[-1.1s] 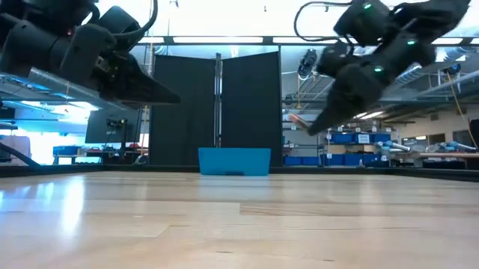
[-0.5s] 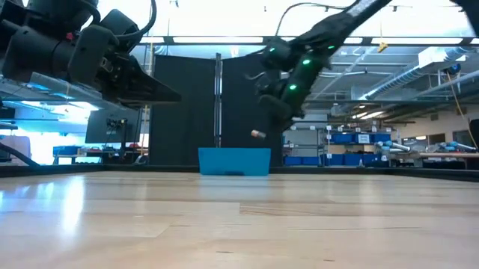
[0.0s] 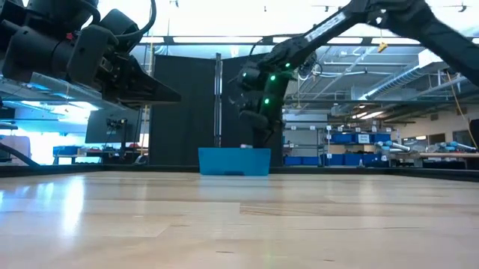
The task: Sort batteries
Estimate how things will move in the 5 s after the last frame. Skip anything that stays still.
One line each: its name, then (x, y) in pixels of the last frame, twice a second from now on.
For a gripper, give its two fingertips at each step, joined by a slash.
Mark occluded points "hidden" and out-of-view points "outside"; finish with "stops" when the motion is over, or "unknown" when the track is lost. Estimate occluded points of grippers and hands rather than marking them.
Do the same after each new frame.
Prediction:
robot's left gripper: (180, 98)/(179, 98) (180, 98)/(179, 98) (180, 97)/(180, 97) (182, 99)/(182, 99) (192, 93)/(191, 93) (202, 78)/(202, 78) (209, 68)/(209, 68) (209, 68)/(209, 68) (193, 60)/(193, 60) (156, 65)/(156, 65) (135, 60)/(134, 60)
robot's right gripper: (254, 150)/(256, 150) (255, 165)/(256, 165) (255, 161)/(259, 160) (243, 145)/(243, 145) (245, 138)/(245, 138) (288, 123)/(288, 123) (323, 102)/(323, 102) (337, 81)/(337, 81) (353, 76)/(353, 76) (360, 79)/(360, 79) (367, 83)/(367, 83)

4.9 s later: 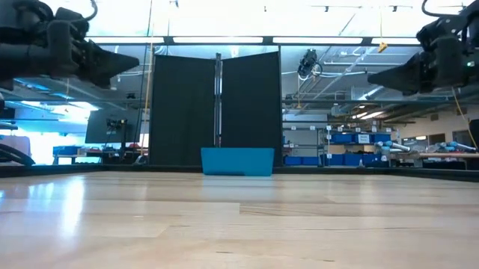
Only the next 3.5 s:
robot's left gripper: (139, 63)/(139, 63) (135, 64)/(135, 64) (135, 87)/(135, 87) (135, 90)/(135, 89) (135, 86)/(135, 86) (136, 81)/(136, 81) stops
robot's right gripper: (367, 79)/(367, 79) (364, 85)/(364, 85) (363, 93)/(363, 93) (362, 108)/(362, 108) stops

